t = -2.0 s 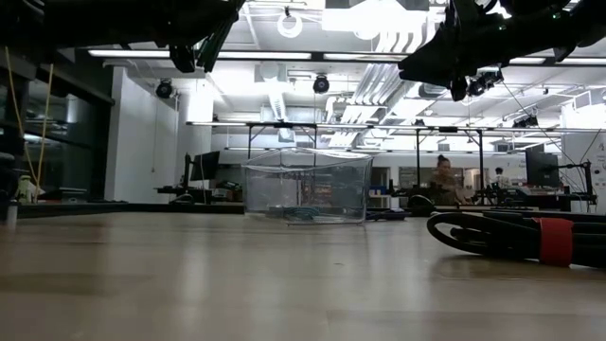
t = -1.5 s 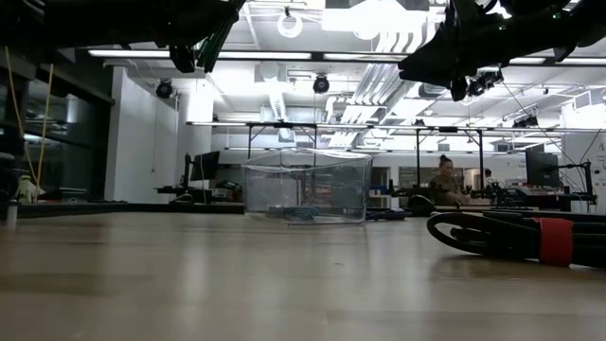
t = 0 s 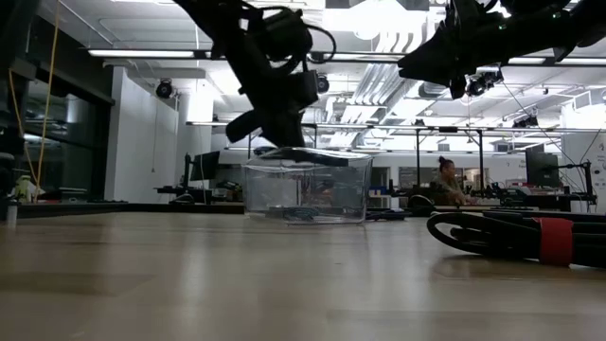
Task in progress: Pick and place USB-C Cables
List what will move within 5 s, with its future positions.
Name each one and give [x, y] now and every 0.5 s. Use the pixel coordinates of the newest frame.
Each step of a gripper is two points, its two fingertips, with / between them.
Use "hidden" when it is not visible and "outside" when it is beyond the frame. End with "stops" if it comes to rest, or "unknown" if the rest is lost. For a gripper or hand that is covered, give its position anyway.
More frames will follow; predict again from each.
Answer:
green bundled cable: [303, 156] [302, 162] [297, 182] [293, 192] [293, 186] [292, 180] [295, 182] [297, 185] [294, 189] [292, 193] [289, 196]
blue bundled cable: [294, 213] [294, 213] [292, 213] [289, 212] [284, 213] [279, 214] [280, 214] [281, 212] [277, 211] stops
robot's left gripper: [302, 159]/[302, 159] [302, 164]/[302, 164] [303, 192]/[303, 192] [296, 193]/[296, 193] [286, 185]/[286, 185] [294, 182]/[294, 182] [297, 181]/[297, 181] [298, 190]/[298, 190] [294, 193]/[294, 193] stops

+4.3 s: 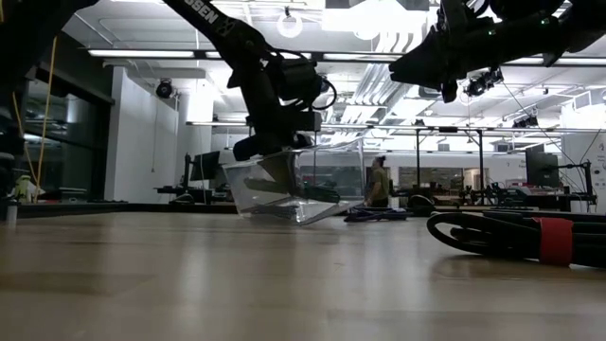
green bundled cable: [293, 191] [290, 194] [288, 197] [286, 200] [286, 200] [281, 207] stops
robot's left gripper: [294, 193]/[294, 193] [294, 192]/[291, 194] [295, 192]/[290, 195] [293, 191]/[288, 195] [291, 190]/[286, 194] [293, 182]/[288, 186] [293, 181]/[287, 186] [291, 162]/[286, 166] [283, 58]/[282, 57] [237, 35]/[236, 31] [209, 47]/[207, 42]

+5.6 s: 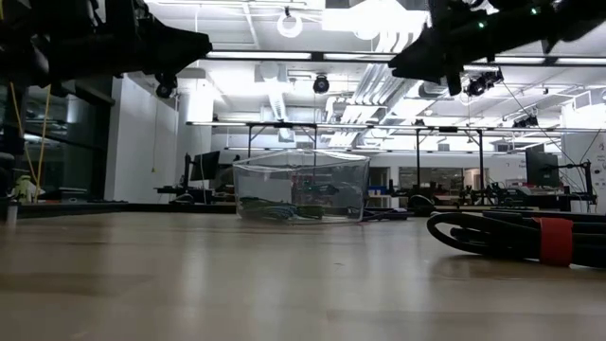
robot's right gripper: [387, 66]/[391, 73] [386, 118]/[390, 119] [405, 178]/[400, 176] [392, 203]/[386, 199] [391, 203]/[386, 199] [394, 206]/[386, 201] [392, 206]/[386, 201] [393, 208]/[384, 204] [398, 212]/[389, 208] [398, 219]/[389, 215] [399, 220]/[391, 216]

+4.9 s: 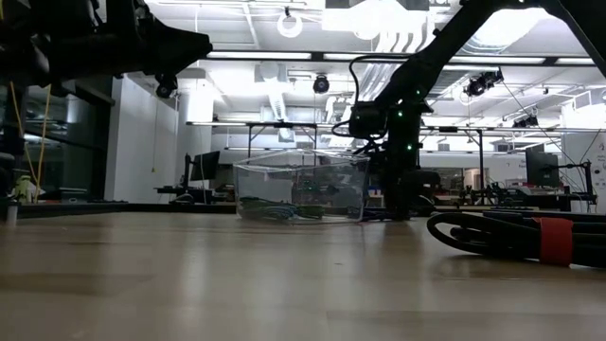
purple bundled cable: [378, 215] [385, 215] [395, 214] [443, 209] [429, 149] [402, 80] stops
robot's right gripper: [399, 220]/[391, 216] [400, 219]/[398, 218] [408, 218]/[408, 218] [456, 208]/[456, 208] [418, 173]/[418, 173] [396, 99]/[396, 99] stops

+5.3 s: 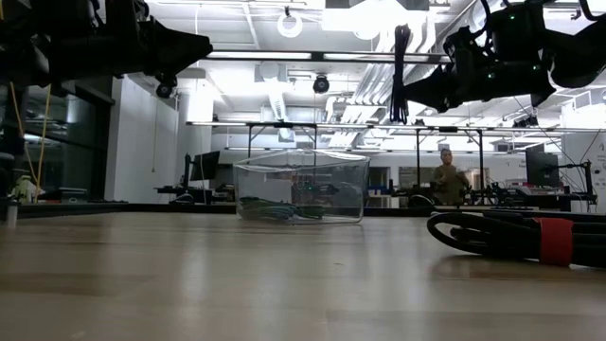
purple bundled cable: [401, 75] [401, 73] [401, 71] [401, 69] [401, 66] [401, 65] [401, 61] [401, 57] [402, 46] stops
robot's left gripper: [209, 46]/[208, 42] [209, 46]/[208, 42] [209, 46]/[208, 42] [209, 46]/[208, 42] [209, 46]/[208, 42] [210, 46]/[208, 42] [210, 49]/[208, 45] [211, 53]/[209, 49] [211, 62]/[210, 58] stops
robot's right gripper: [394, 94]/[394, 94] [394, 93]/[394, 93] [394, 91]/[394, 91] [394, 89]/[394, 89] [394, 87]/[394, 87] [394, 85]/[394, 85] [393, 80]/[393, 80] [393, 78]/[393, 78] [393, 63]/[393, 63] stops

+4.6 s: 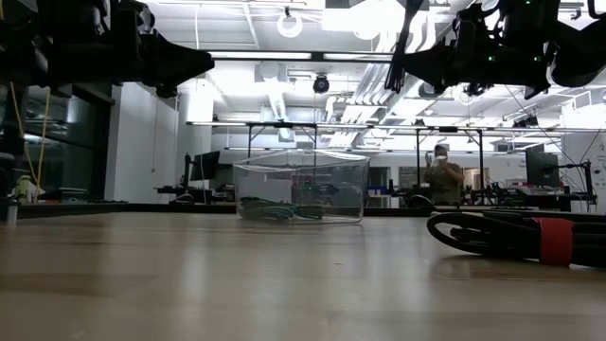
purple bundled cable: [402, 42] [402, 42] [352, 66] [312, 113] [289, 170] [295, 189] [295, 202] [294, 207] stops
robot's right gripper: [393, 62]/[393, 62] [394, 60]/[394, 60] [358, 73]/[358, 73] [303, 128]/[303, 128] [296, 178]/[296, 178] [303, 195]/[304, 195] [298, 193]/[305, 195] [315, 120]/[323, 125] [381, 41]/[382, 54] [411, 32]/[410, 45] [411, 36]/[410, 48]

